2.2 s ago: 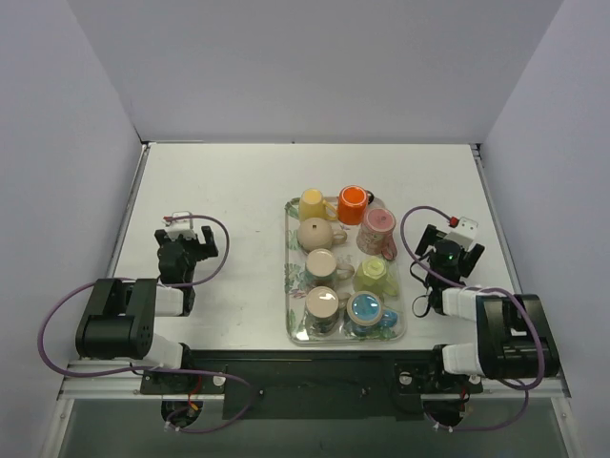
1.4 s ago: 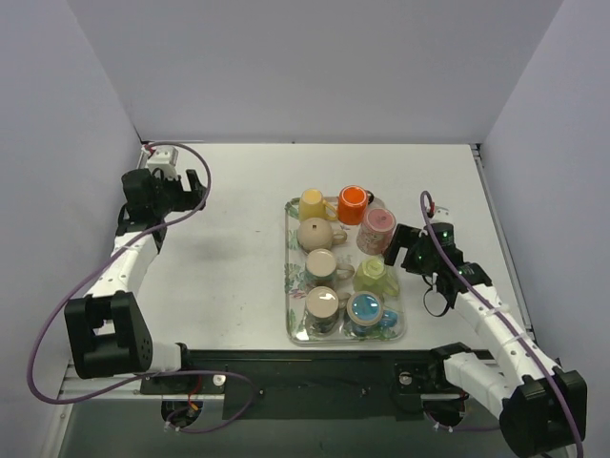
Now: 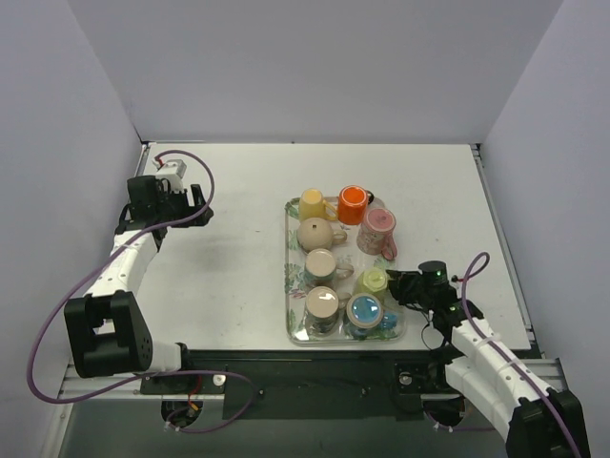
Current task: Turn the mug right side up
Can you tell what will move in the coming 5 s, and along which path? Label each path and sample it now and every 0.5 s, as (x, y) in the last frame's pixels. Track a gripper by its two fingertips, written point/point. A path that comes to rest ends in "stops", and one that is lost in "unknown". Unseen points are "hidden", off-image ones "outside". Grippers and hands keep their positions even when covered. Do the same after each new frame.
light green mug: (373, 284) (387, 287) (391, 287) (382, 276) (370, 261) (357, 246) (348, 247) (344, 249) (336, 240) (286, 225) (237, 209)
robot's left gripper: (188, 212)/(212, 212) (193, 209)/(216, 210) (204, 207)/(227, 211) (221, 201)/(242, 211) (271, 193)/(278, 217) (291, 201)/(283, 237) (317, 202)/(305, 237) (335, 229)/(323, 256) (326, 243)/(326, 243) (245, 177)/(245, 177) (200, 187)/(200, 187)
robot's right gripper: (388, 272)/(387, 278) (396, 267)/(397, 270) (389, 259)/(391, 261) (375, 261)/(378, 260) (359, 256)/(361, 254) (342, 246)/(343, 243) (331, 263)/(332, 259) (329, 262)/(329, 258) (332, 264)/(333, 252) (335, 238)/(360, 208) (354, 219)/(388, 207)

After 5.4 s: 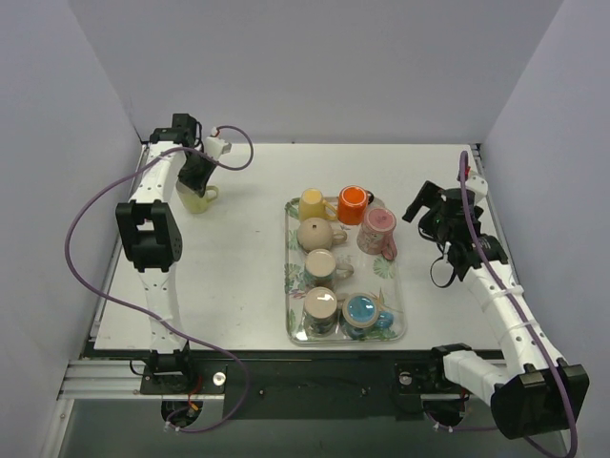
pink patterned mug: (376, 232) (376, 232) (376, 232) (375, 229) (373, 233) (373, 239) (386, 243) (379, 226) (354, 214) (334, 216) (297, 214)
robot's left gripper: (202, 195)/(202, 195) (193, 176)/(211, 188) (213, 169)/(231, 185) (216, 175)/(234, 192) (217, 175)/(234, 192) (219, 174)/(236, 192) (221, 174)/(237, 192) (251, 185)/(262, 209) (294, 188)/(293, 225) (315, 197)/(307, 236) (318, 240)/(318, 240)
robot's right gripper: (410, 209)/(443, 225) (418, 219)/(442, 241) (404, 239)/(403, 268) (391, 238)/(384, 258) (387, 241)/(386, 247) (375, 212)/(378, 216) (375, 221)/(377, 223) (366, 222)/(369, 221) (339, 229)/(340, 226) (326, 252)/(326, 247) (327, 250)/(328, 245)

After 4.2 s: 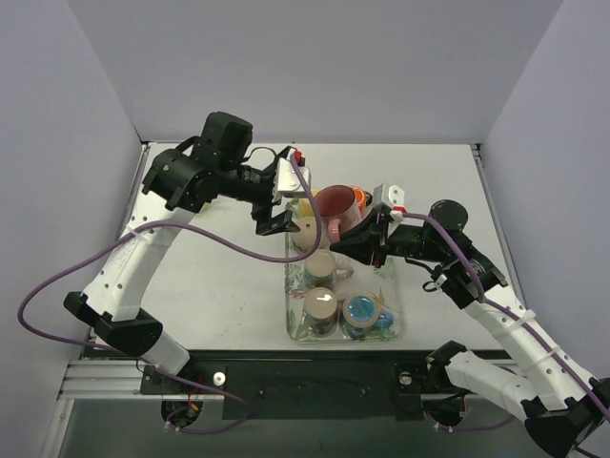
pink patterned mug: (338, 213) (332, 218) (274, 211) (205, 207) (192, 223) stops
orange mug: (351, 205) (351, 205) (351, 205) (351, 205) (351, 205) (351, 205) (351, 205) (351, 204) (354, 212) (358, 218) (351, 208)
robot's left gripper: (303, 189)/(300, 228) (323, 212)/(316, 240) (313, 234)/(313, 234) (210, 213)/(211, 214) (193, 228)/(194, 229) (186, 209)/(200, 229) (197, 187)/(213, 210) (203, 192)/(220, 215) (210, 192)/(225, 216) (217, 195)/(232, 218) (231, 193)/(244, 218)
robot's right gripper: (331, 244)/(332, 240) (325, 252)/(326, 248) (328, 242)/(330, 234) (336, 214)/(367, 191) (359, 201)/(398, 193) (394, 192)/(424, 211) (373, 180)/(380, 201) (363, 188)/(364, 193) (360, 188)/(361, 191) (352, 198)/(354, 199) (345, 199)/(348, 198)

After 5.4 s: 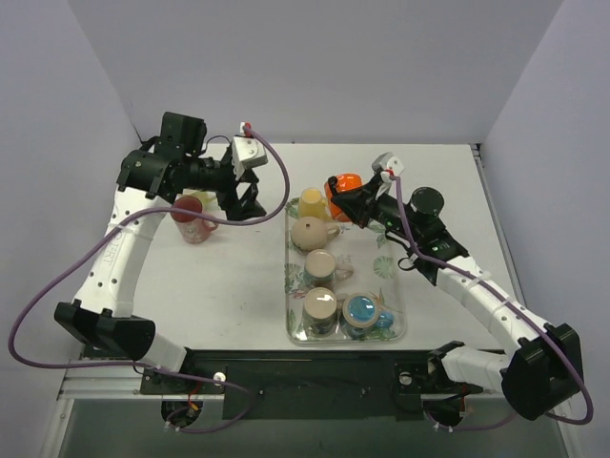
orange mug: (344, 198) (331, 205) (315, 210) (290, 210) (216, 249) (189, 267) stops
robot's left gripper: (257, 181)/(266, 211) (294, 178)/(296, 207) (317, 201)/(314, 220) (297, 218)/(297, 218) (202, 257)/(203, 257) (198, 273)/(199, 273) (187, 250)/(204, 270) (200, 199)/(222, 219) (203, 209)/(224, 228) stops
robot's right gripper: (332, 197)/(334, 195) (317, 212)/(318, 209) (316, 216)/(318, 213) (314, 226)/(331, 201) (325, 214)/(353, 195) (363, 190)/(396, 193) (393, 182)/(414, 201) (351, 187)/(356, 213) (327, 181)/(325, 206) (331, 189)/(329, 208) (329, 197)/(329, 205)

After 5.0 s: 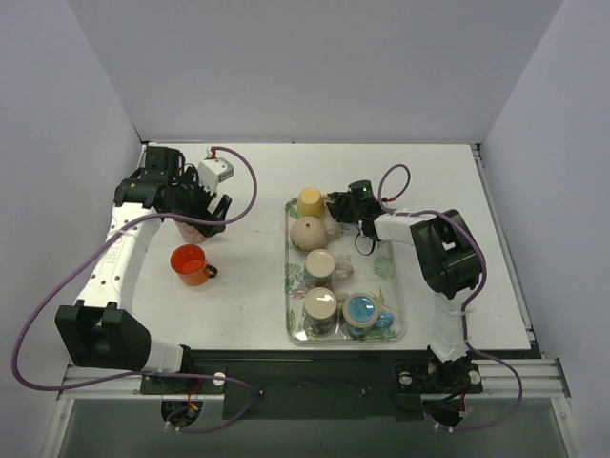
yellow mug: (312, 203) (322, 210) (327, 205) (324, 198) (319, 201) (313, 213) (291, 205) (255, 191) (242, 191) stops
robot's left gripper: (203, 209)/(224, 228) (207, 208)/(227, 227) (217, 204)/(236, 223) (234, 187)/(246, 211) (277, 180)/(275, 216) (301, 198)/(294, 229) (302, 226)/(302, 228) (251, 195)/(253, 197) (246, 194)/(247, 196) (247, 199)/(249, 200) (239, 175)/(254, 188)
robot's right gripper: (329, 197)/(328, 203) (325, 187)/(326, 190) (321, 187)/(323, 188) (314, 174)/(316, 173) (306, 204)/(307, 201) (300, 221)/(301, 218) (309, 223)/(316, 207) (327, 205)/(357, 190) (348, 206)/(383, 201) (378, 197)/(416, 205) (379, 214)/(397, 232)

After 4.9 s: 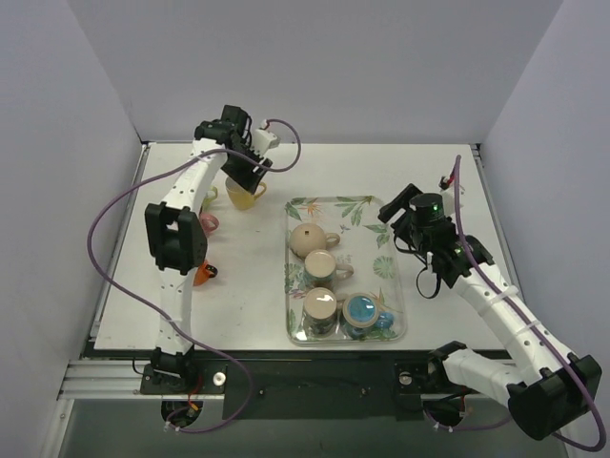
cream and teal mug: (322, 268) (322, 268) (322, 268) (325, 271) (337, 275) (352, 272) (353, 254) (342, 238) (330, 239) (324, 236) (319, 234)
robot's left gripper: (239, 180)/(254, 193) (233, 179)/(249, 194) (235, 185)/(250, 200) (235, 184)/(251, 199) (239, 183)/(255, 199) (245, 184)/(259, 201) (261, 187)/(272, 207) (285, 190)/(287, 220) (308, 182)/(303, 219) (326, 198)/(318, 227) (318, 228)/(318, 228)
robot's right gripper: (383, 210)/(404, 227) (343, 240)/(353, 262) (337, 253)/(346, 274) (337, 267)/(340, 276) (342, 258)/(344, 263) (351, 239)/(355, 241) (343, 232)/(346, 231) (322, 224)/(323, 221) (309, 241)/(310, 237) (309, 247)/(309, 242) (314, 254)/(315, 249)

